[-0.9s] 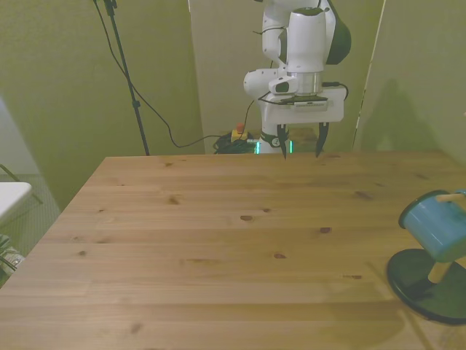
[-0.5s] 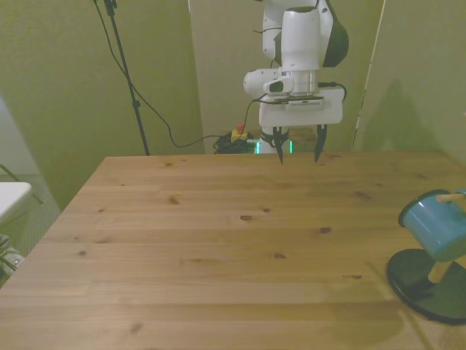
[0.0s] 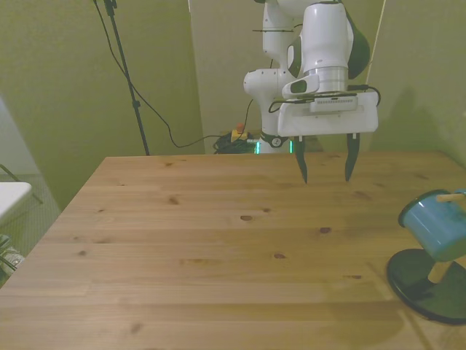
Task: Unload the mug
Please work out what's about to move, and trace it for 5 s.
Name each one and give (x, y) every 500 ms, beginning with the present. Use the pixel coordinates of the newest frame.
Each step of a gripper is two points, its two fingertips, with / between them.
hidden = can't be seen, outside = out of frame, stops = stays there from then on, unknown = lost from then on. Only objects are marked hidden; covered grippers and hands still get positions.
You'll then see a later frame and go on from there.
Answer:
blue enamel mug: (438, 225) (438, 225) (438, 225) (438, 225) (438, 225) (442, 221) (446, 217) (437, 215) (398, 215) (316, 197) (292, 186)
gripper: (308, 179)/(346, 177) (338, 198)/(382, 194) (362, 227)/(411, 222) (380, 246)/(431, 239) (393, 244)/(435, 237) (414, 240)/(431, 237) (423, 233)/(423, 233) (420, 222)/(420, 222) (376, 225)/(376, 225) (291, 200)/(291, 200) (271, 187)/(271, 187)

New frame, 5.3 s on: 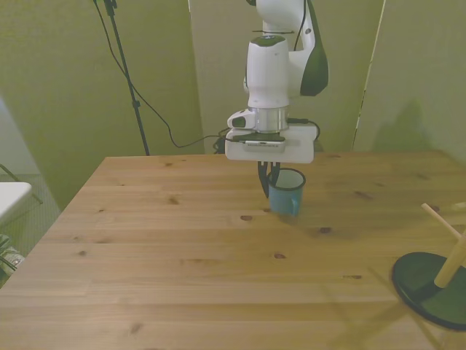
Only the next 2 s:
blue enamel mug: (286, 192) (285, 196) (284, 201) stops
gripper: (270, 195)/(270, 195) (270, 201)/(270, 201) (269, 204)/(269, 204) (268, 205)/(268, 205) (260, 202)/(271, 203)

